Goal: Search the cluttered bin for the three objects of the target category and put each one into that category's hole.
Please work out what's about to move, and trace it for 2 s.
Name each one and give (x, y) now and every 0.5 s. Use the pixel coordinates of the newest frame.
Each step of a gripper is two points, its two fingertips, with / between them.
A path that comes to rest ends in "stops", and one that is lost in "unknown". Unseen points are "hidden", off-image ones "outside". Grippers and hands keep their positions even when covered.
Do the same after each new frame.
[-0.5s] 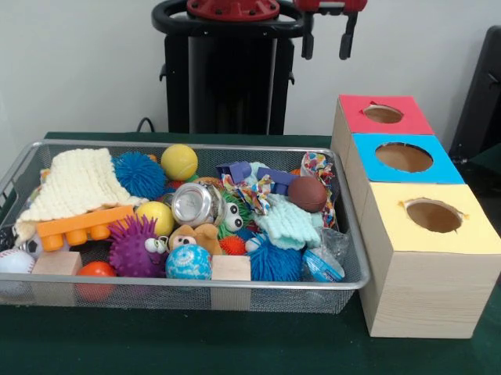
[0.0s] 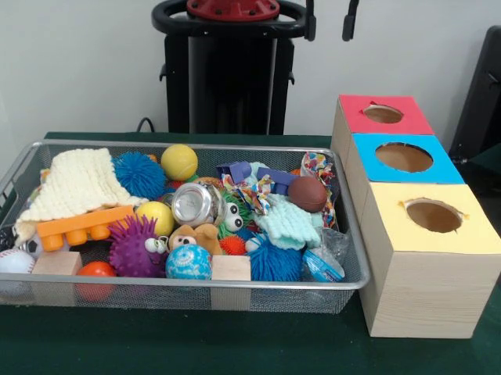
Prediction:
gripper: (338, 37)/(311, 37) (333, 15)/(304, 14) (335, 6)/(305, 5) (353, 23)/(324, 24) (370, 49)/(342, 51)

